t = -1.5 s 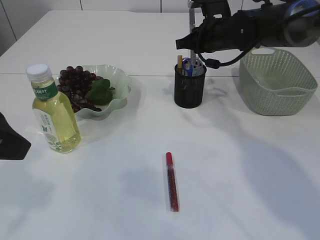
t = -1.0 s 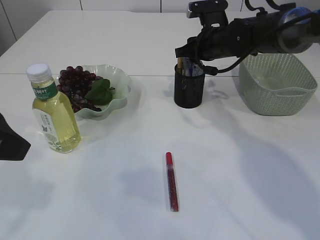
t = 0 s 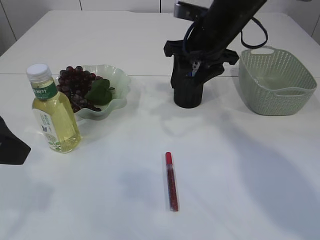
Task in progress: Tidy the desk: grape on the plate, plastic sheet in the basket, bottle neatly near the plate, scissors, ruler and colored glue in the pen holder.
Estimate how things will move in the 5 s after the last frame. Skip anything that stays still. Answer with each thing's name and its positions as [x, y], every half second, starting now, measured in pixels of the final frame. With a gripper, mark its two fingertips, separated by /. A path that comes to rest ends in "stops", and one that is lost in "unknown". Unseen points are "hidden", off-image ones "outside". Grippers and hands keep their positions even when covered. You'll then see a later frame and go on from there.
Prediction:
robot's right gripper: [172, 83]/[191, 84] [162, 103]/[184, 102] [181, 133]/[205, 131] [159, 173]/[182, 169] [157, 178]/[179, 174] [159, 181]/[180, 177] [160, 183]/[181, 179] [162, 182]/[178, 179] [164, 181]/[176, 179] [166, 181]/[174, 179] [169, 180]/[176, 178]

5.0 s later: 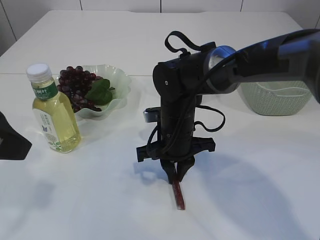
red glitter glue pen: [175, 181] [175, 180] [175, 180] [176, 178] [181, 172] [182, 144] [195, 96] [197, 36] [195, 30] [193, 31] [192, 33]
robot's left gripper: outside/[23, 152] outside/[23, 152] outside/[23, 152] outside/[23, 152] outside/[23, 152] outside/[24, 149] [6, 134]/[30, 140] [11, 125]/[35, 131] stops
robot's right gripper: [169, 180]/[177, 178] [175, 186]/[182, 184] [173, 185]/[180, 181] [168, 177]/[174, 174] [171, 166]/[177, 163] [177, 150]/[184, 146] [191, 104]/[197, 101] [193, 39]/[200, 37] [188, 19]/[194, 18] [190, 32]/[196, 30] [189, 38]/[194, 36]

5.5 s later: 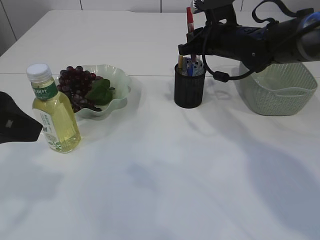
red glitter glue pen: [192, 36] [195, 67] [196, 80] stops
robot's left gripper: [11, 127]/[35, 133] [11, 127]/[35, 133] [20, 110]/[44, 114] [16, 87]/[41, 93] outside/[12, 94] outside outside stops
robot's right gripper: [189, 38]/[195, 36] [187, 44]/[198, 40] [214, 25]/[229, 23] [250, 9]/[276, 5] [273, 15]/[300, 10] outside outside outside stops

